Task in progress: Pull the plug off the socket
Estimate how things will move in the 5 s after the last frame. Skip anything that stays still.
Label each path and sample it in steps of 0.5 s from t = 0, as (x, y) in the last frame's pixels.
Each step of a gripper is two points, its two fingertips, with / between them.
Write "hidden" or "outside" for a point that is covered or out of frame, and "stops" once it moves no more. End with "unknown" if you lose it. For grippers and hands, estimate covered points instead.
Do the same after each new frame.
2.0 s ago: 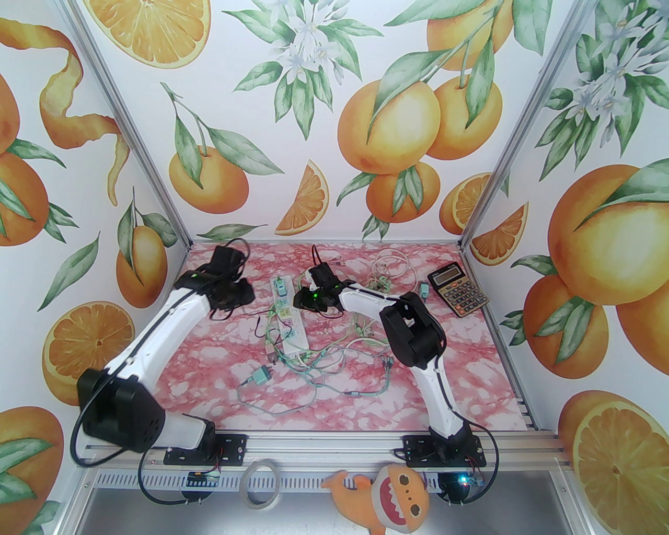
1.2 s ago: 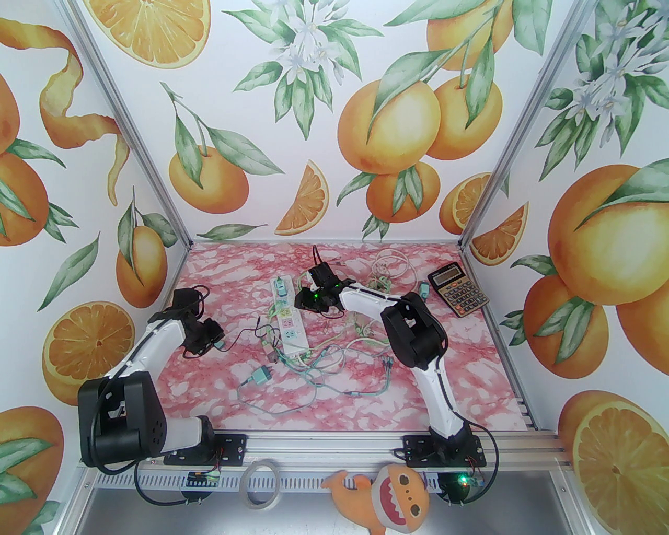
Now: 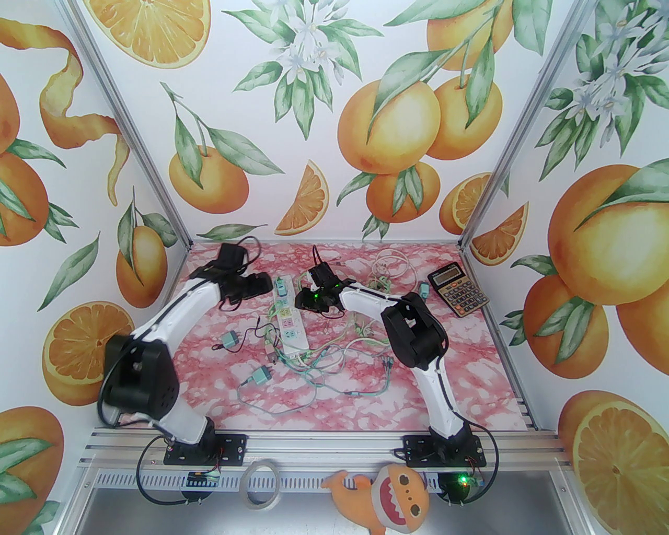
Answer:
teal charger with green cable: (280, 286) (280, 286) (280, 286) (280, 286) (280, 286) (279, 286) (281, 285) (263, 282) (239, 295) (235, 304) (242, 303)
left gripper: (269, 292)/(271, 279) (288, 290)/(292, 279) (280, 292)/(290, 285) (280, 292)/(290, 285) (280, 292)/(290, 285) (279, 290)/(288, 285) (281, 288)/(291, 283) (264, 285)/(273, 279) (238, 299)/(246, 291) (230, 309)/(240, 298) (236, 307)/(250, 292)
right gripper: (295, 307)/(297, 298) (296, 308)/(299, 298) (299, 310)/(301, 301) (299, 309)/(301, 300) (293, 300)/(295, 291) (292, 297)/(294, 288) (292, 297)/(294, 287) (292, 293)/(294, 283) (297, 286)/(300, 275) (317, 295)/(319, 282) (345, 303)/(348, 289)

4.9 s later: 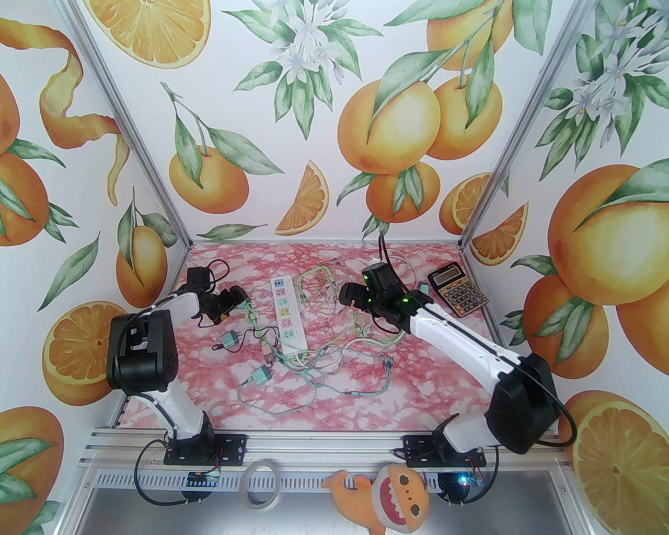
left gripper: (232, 311)/(248, 296) (254, 289)/(257, 277) (309, 306)/(314, 294) (365, 322)/(370, 310) (375, 319)/(383, 307) (375, 313)/(383, 301) (373, 311)/(380, 300) (364, 316)/(371, 306) stops
right gripper: (340, 303)/(343, 288) (365, 304)/(369, 289) (380, 307)/(385, 293) (396, 310)/(401, 296) (393, 312)/(398, 299) (396, 318)/(400, 304) (394, 318)/(399, 304) (381, 313)/(386, 301) (373, 299)/(378, 288) stops

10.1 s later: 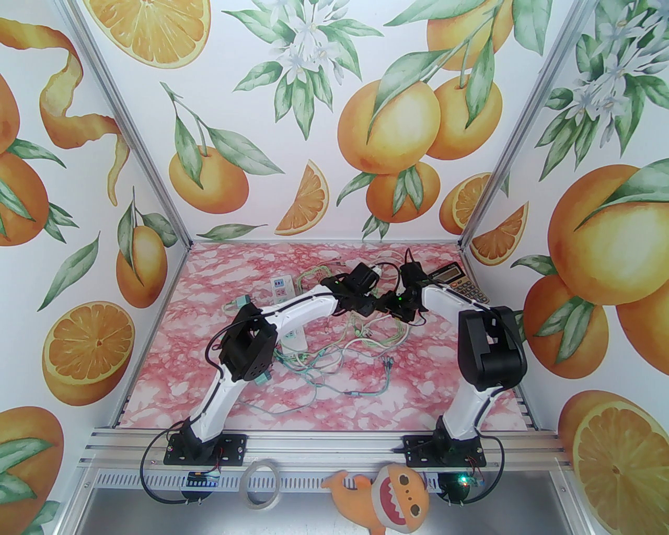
left gripper: (367, 316)/(374, 306) (349, 291)/(355, 281) (320, 266)/(325, 257) (263, 275)/(267, 266) (224, 298)/(231, 289) (209, 322)/(219, 311) (216, 315)/(227, 304) (229, 301)/(241, 288) (287, 287)/(286, 275) (304, 295)/(303, 281) (310, 296)/(310, 282)
right gripper: (374, 309)/(378, 300) (376, 299)/(380, 288) (376, 291)/(382, 278) (372, 285)/(377, 272) (363, 282)/(368, 269) (363, 286)/(367, 272) (362, 290)/(366, 276) (362, 294)/(366, 279) (361, 308)/(364, 297) (356, 300)/(362, 289) (360, 306)/(364, 294)

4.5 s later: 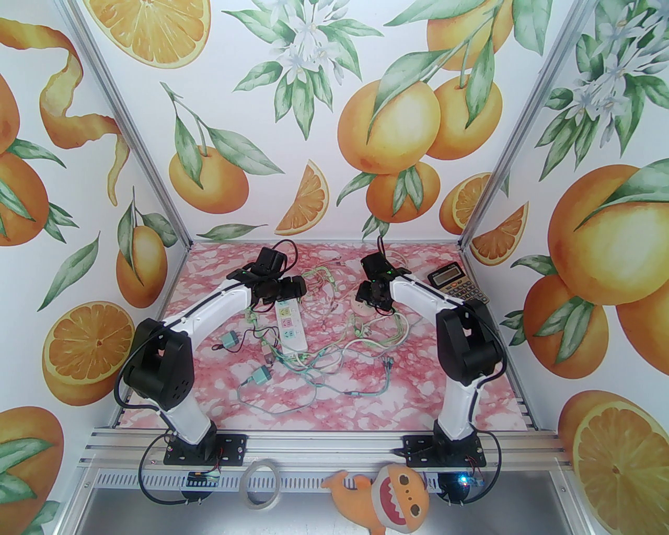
left gripper: (304, 295)/(303, 281) (310, 296)/(310, 283) (317, 297)/(316, 284) (338, 296)/(338, 283) (357, 298)/(357, 287) (360, 308)/(362, 298) (360, 308)/(362, 298) (361, 308)/(363, 298) (359, 307)/(361, 296) (348, 300)/(348, 288) (350, 305)/(350, 294)
right gripper: (356, 300)/(362, 289) (360, 306)/(364, 294) (364, 311)/(365, 298) (372, 306)/(373, 292) (379, 301)/(382, 288) (378, 300)/(382, 286) (370, 290)/(376, 278) (365, 294)/(373, 285) (367, 296)/(374, 287) (365, 300)/(370, 289) (359, 303)/(361, 292)

